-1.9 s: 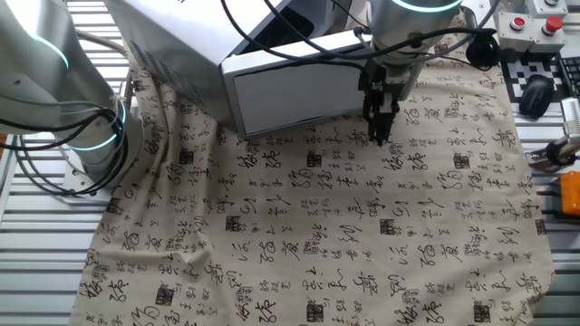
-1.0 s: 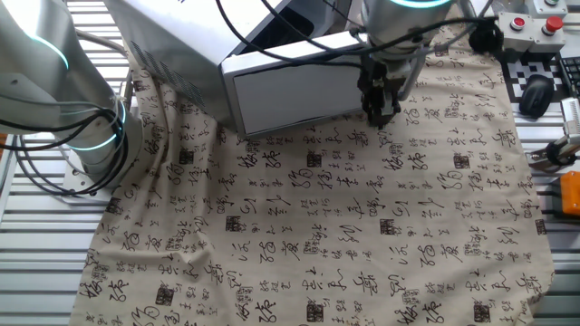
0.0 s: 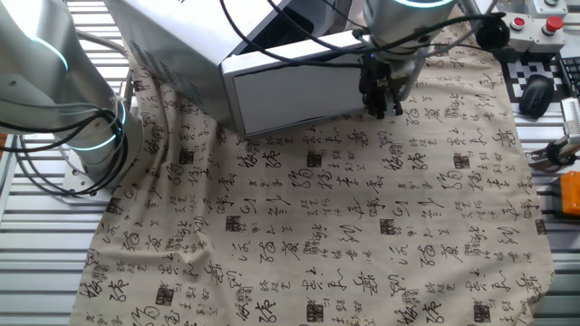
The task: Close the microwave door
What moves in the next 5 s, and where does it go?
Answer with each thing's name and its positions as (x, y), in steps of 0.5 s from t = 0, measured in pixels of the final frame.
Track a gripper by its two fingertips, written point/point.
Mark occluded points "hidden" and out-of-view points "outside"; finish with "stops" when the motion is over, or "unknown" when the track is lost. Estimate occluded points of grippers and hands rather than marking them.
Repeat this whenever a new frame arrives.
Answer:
silver microwave door: (323, 80) (323, 80) (323, 80) (323, 80) (323, 80) (323, 80) (323, 80) (323, 80) (323, 80) (318, 74) (310, 64)
gripper: (370, 111)/(370, 111) (370, 114)/(370, 114) (388, 138)/(388, 138) (381, 129)/(381, 129) (378, 115)/(378, 115) (380, 114)/(380, 114) (392, 97)/(392, 97) (396, 78)/(396, 78) (395, 58)/(395, 58) (388, 41)/(388, 41) (388, 39)/(388, 39)

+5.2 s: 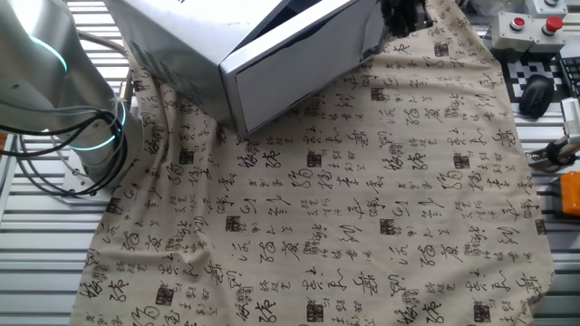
silver microwave door: (307, 60) (307, 60) (307, 60) (307, 60) (307, 60) (305, 58) (301, 56) (297, 53) stops
gripper: (388, 39)/(388, 39) (387, 35)/(387, 35) (384, 21)/(384, 21) (380, 16)/(380, 16) (374, 11)/(374, 11) (368, 9)/(368, 9) outside outside stops

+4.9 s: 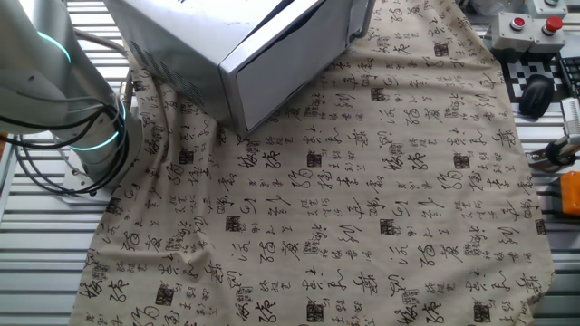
gripper: outside outside outside outside outside outside outside (359, 8)/(359, 8) (361, 15)/(361, 15) (366, 61)/(366, 61) (366, 73)/(366, 73)

